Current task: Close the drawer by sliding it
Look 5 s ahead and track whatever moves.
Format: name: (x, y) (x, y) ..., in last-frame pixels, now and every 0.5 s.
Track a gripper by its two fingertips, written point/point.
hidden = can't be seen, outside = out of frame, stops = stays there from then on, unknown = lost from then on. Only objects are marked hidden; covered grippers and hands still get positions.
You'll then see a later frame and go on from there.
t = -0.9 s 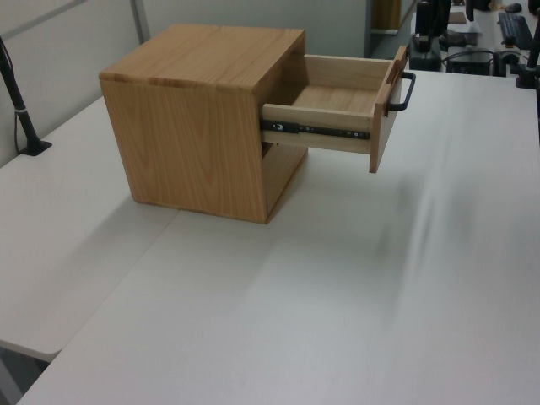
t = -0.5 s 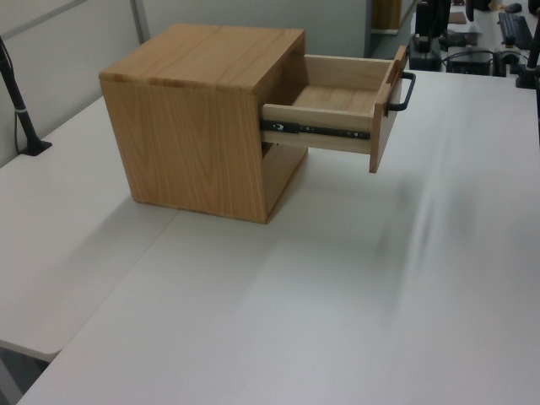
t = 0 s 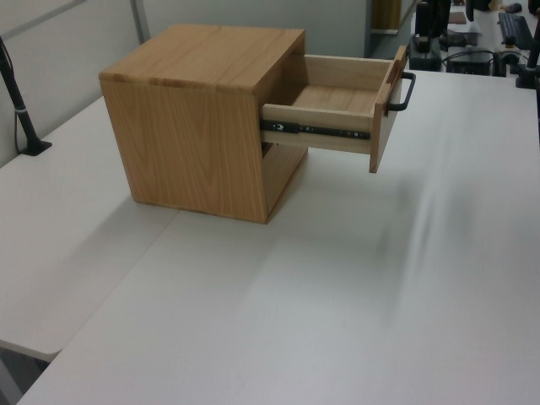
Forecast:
wooden drawer with black handle: (339, 106) (339, 106) (339, 106) (339, 106) (339, 106) (339, 106) (316, 103) (286, 100) (256, 96) (241, 95) (239, 94)
black robot gripper: (424, 51)/(423, 37) (424, 51)/(423, 37) (425, 51)/(424, 40) (427, 51)/(426, 46) (428, 76)/(427, 72) (426, 95)/(426, 91) (392, 99)/(393, 94) (355, 101)/(357, 96) (318, 99)/(322, 94) (302, 96)/(306, 91) (327, 90)/(330, 85)

